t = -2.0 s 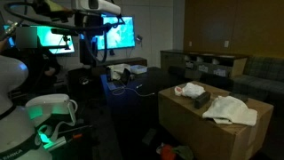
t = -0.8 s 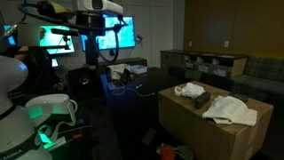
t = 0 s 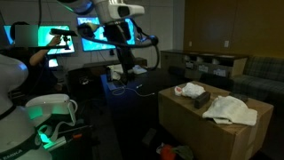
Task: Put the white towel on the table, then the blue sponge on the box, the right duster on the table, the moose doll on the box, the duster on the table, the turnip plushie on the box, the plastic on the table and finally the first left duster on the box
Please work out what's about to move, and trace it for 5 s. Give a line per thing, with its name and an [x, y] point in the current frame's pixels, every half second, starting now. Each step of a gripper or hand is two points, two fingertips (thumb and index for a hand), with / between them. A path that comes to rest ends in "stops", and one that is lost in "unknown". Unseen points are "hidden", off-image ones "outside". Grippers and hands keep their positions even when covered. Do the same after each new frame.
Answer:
white towel: [230, 111] [230, 111] [230, 111] [230, 111] [230, 111] [230, 112] [231, 112] [231, 113] [233, 116] [236, 121] hidden
white VR controller: [59, 37] [66, 39] [70, 39] [74, 41] [77, 45] [75, 45] [71, 42] [66, 40] hidden hidden hidden
human hand: [58, 36]/[61, 39] [64, 38]/[68, 41] [70, 39]/[74, 42] [75, 42]/[79, 44] [78, 46]/[82, 48] [77, 47]/[81, 48] [72, 44]/[76, 46] [67, 41]/[71, 43] outside outside outside
gripper: [132, 79]/[126, 72] [167, 95]/[156, 87] [193, 96]/[180, 88] [208, 99]/[193, 92] [216, 106]/[199, 98] [229, 115]/[211, 106] [232, 119]/[214, 110] [232, 120]/[221, 115] [229, 115]/[225, 113] [234, 113]/[229, 111] [225, 138]/[221, 135]

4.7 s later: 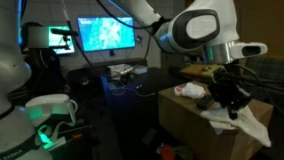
white towel: [237, 123] hidden hidden hidden hidden [183, 158] [168, 153] [171, 156] hidden hidden hidden
brown moose doll: hidden hidden hidden hidden hidden [157, 155] [152, 147] stops
red turnip plushie with green leaves: [174, 152] [174, 152] [174, 152] [174, 152] [173, 152] hidden hidden hidden [159, 135] stops
white VR controller: hidden hidden [56, 65] [58, 71] [58, 69] [58, 65] [57, 63] [58, 68] [59, 69] [54, 68] [49, 67]
human hand: outside outside [56, 67]/[61, 69] [57, 73]/[61, 75] [58, 71]/[62, 73] [58, 66]/[63, 68] [57, 65]/[62, 67] [58, 69]/[63, 72] [59, 70]/[63, 72] [54, 69]/[59, 71] [48, 68]/[53, 71]
gripper: [234, 118]/[230, 116] [217, 151]/[213, 147] outside outside outside outside [162, 151]/[160, 149] [169, 158]/[167, 156] outside outside outside

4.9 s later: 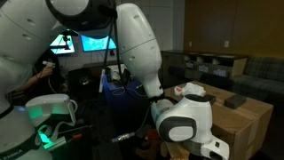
white VR controller: [49, 66] [48, 72] [47, 76] [46, 80] [45, 83] [45, 85] hidden hidden hidden hidden [52, 41]
human hand: [48, 68]/[53, 70] [47, 73]/[52, 76] [45, 79]/[51, 81] [44, 83]/[50, 85] [44, 86]/[50, 89] [43, 87]/[49, 89] [43, 85]/[48, 87] [44, 81]/[49, 84] outside outside [51, 43]/[55, 44]

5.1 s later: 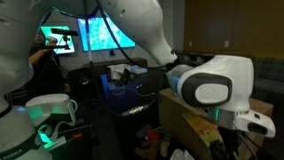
blue sponge: hidden hidden [210, 111] [217, 111] [224, 112] stops
white VR controller: [52, 41] [65, 43] [74, 44] [77, 45] [78, 44] [78, 42] [81, 44] [83, 47] [85, 50] [86, 51] hidden
human hand: [51, 43]/[55, 44] [64, 44]/[69, 46] [74, 45]/[78, 47] [77, 47]/[82, 49] [78, 45]/[83, 47] [79, 42]/[83, 45] [81, 44]/[86, 47] [84, 47]/[88, 50] [87, 51]/[91, 53] [87, 54]/[91, 56] [85, 56]/[89, 58]
gripper: outside [218, 126]/[210, 122] [213, 111]/[207, 108] [223, 115]/[216, 112] [230, 113]/[222, 110] [238, 107]/[221, 101] [232, 99]/[216, 93] [232, 100]/[215, 93] [237, 106]/[219, 99] [236, 107]/[218, 100] [235, 108]/[222, 103]

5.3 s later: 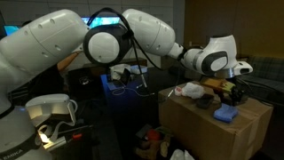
dark grey duster: [236, 100] [239, 90] [238, 94] [233, 112] hidden hidden hidden hidden hidden hidden hidden
white VR controller: hidden hidden hidden [32, 41] [40, 55] hidden [52, 67] [52, 66] [52, 61] [55, 65] [56, 67]
human hand: outside outside outside [27, 44]/[32, 46] [37, 57]/[43, 59] [46, 67]/[51, 69] [51, 68]/[56, 70] [51, 67]/[56, 69] [52, 63]/[57, 64] [56, 66]/[61, 67] [57, 68]/[62, 70]
gripper: [235, 106]/[224, 102] [242, 96]/[230, 93] [242, 98]/[229, 95] [232, 118]/[218, 111] [190, 158]/[179, 145] outside outside outside outside/[155, 153] [157, 150]/[147, 137] [153, 147]/[143, 135]

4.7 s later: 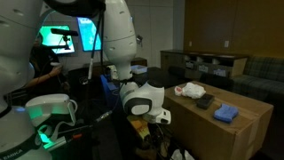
brown moose doll: [154, 148] [154, 148] [154, 148] [154, 149] [154, 149] [157, 146] [159, 143] [162, 133] [166, 122] [172, 105] [187, 86]
white VR controller: [56, 66] [56, 67] [57, 69] [57, 70] [57, 70] [56, 61] [55, 52] hidden hidden [53, 32] [70, 32]
human hand: [57, 67]/[62, 68] [57, 69]/[61, 71] [57, 70]/[61, 73] [57, 71]/[62, 73] [57, 72]/[61, 74] [55, 62]/[60, 64] [54, 52]/[58, 55] [50, 46]/[54, 48] [47, 39]/[52, 41] [54, 34]/[60, 36] [70, 35]/[75, 37]
gripper: [154, 147]/[144, 135] [154, 149]/[144, 137] [154, 151]/[144, 140] [152, 153]/[146, 146] [151, 154]/[150, 152] [155, 155]/[153, 154] [158, 143]/[156, 142] [162, 130]/[161, 129] [164, 120]/[162, 119] [168, 103]/[167, 102] [183, 85]/[182, 85]

